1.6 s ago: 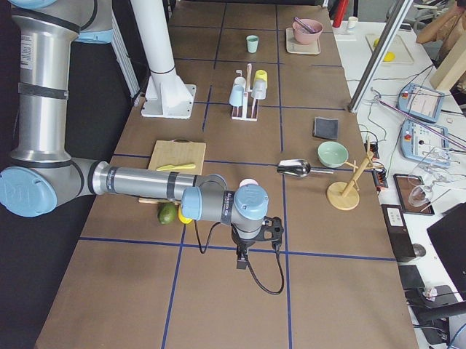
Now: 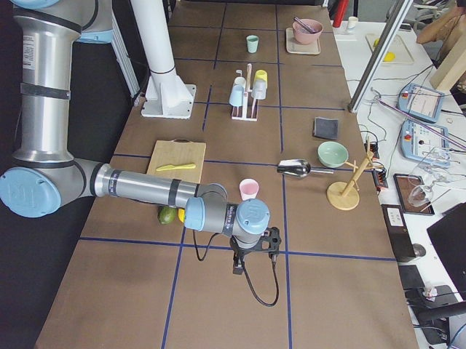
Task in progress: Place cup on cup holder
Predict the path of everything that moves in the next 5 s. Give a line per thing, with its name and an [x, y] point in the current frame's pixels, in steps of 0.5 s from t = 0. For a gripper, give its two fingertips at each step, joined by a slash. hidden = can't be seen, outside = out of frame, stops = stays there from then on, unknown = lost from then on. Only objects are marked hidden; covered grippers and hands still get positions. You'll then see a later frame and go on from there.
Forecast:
pink cup: [249, 190] [249, 190] [249, 190] [249, 190] [249, 190] [249, 190] [249, 190] [246, 190] [244, 192] [248, 189] [260, 178]
robot's left gripper: outside outside outside [270, 7]/[266, 14] [265, 19]/[260, 25] [262, 29]/[257, 35] [263, 34]/[259, 41] [266, 39]/[262, 46] [265, 43]/[261, 49] [261, 43]/[258, 50] [257, 40]/[255, 48]
robot's right gripper: [239, 241]/[237, 266] [261, 217]/[257, 241] [274, 184]/[272, 204] [275, 179]/[273, 198] [267, 182]/[265, 200] [259, 182]/[258, 200] [252, 183]/[251, 201] [245, 185]/[244, 203] [242, 187]/[242, 203] [245, 187]/[245, 200] [263, 178]/[266, 192]

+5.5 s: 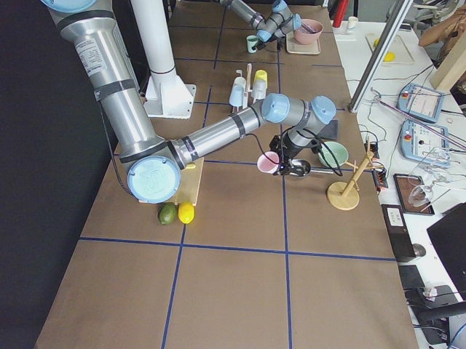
pink cup: [269, 163] [278, 159] [287, 155] [293, 149] [298, 142] [300, 138] hidden hidden [275, 73] [274, 73] [269, 75]
mint green cup: [252, 44] [251, 43] [251, 43] [253, 41] [257, 39] [262, 38] [269, 34] [272, 25] [256, 28] [247, 34] [241, 41]
robot's left gripper: [254, 41]/[252, 49] [252, 41]/[250, 50] [249, 43]/[248, 49] [253, 36]/[252, 42] [258, 38]/[254, 41] [266, 41]/[261, 43] [275, 36]/[267, 38] [280, 26]/[269, 29] [266, 29]/[254, 32] [252, 35]/[240, 37] [248, 42]/[236, 45]
robot's right gripper: [268, 161]/[274, 175] [273, 150]/[282, 163] [282, 146]/[295, 155] [288, 147]/[303, 154] [291, 134]/[306, 140] [293, 120]/[308, 127] [291, 98]/[305, 107] [282, 78]/[295, 86] [272, 67]/[284, 74] [269, 67]/[282, 71] [270, 65]/[283, 67]

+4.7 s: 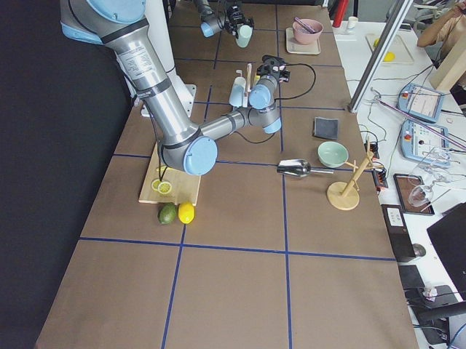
pink cup: [273, 73] [267, 76] [262, 82] [259, 88] [258, 90] [257, 95] stops
mint green cup: [244, 36] [240, 44] [241, 53] [242, 61] [240, 63] [241, 66] [240, 73] [240, 76] stops
robot's left gripper: [251, 36]/[239, 38] [246, 44]/[234, 47] [248, 52]/[237, 56] [247, 61]/[236, 64] [246, 62]/[235, 66] [247, 65]/[235, 69] [248, 65]/[235, 69] [250, 61]/[234, 67] [260, 49]/[244, 55] [285, 37]/[270, 46] [301, 33]/[288, 43]
robot's right gripper: [271, 66]/[284, 69] [267, 66]/[280, 68] [260, 72]/[273, 73] [256, 77]/[269, 78] [254, 79]/[267, 80] [250, 81]/[267, 83] [252, 80]/[269, 82] [266, 73]/[283, 76] [279, 75]/[297, 80] [287, 83]/[303, 91] [291, 93]/[305, 103]

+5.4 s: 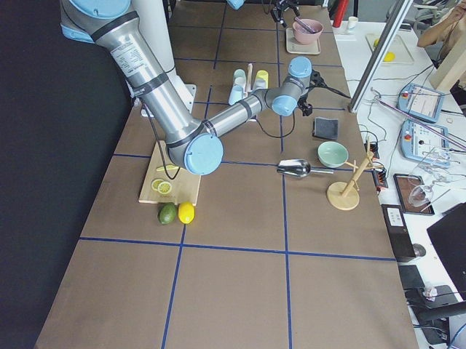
robot's left gripper: [299, 19]/[287, 30] [285, 11]/[274, 20] [274, 13]/[267, 21] [268, 12]/[264, 19] [264, 2]/[265, 8] outside outside outside outside outside outside
robot's right gripper: [291, 101]/[304, 113] [291, 117]/[301, 131] [290, 129]/[296, 144] [283, 141]/[288, 157] [282, 164]/[285, 183] [265, 192]/[267, 214] [238, 214]/[238, 239] [231, 226]/[232, 251] [230, 229]/[230, 254] stops

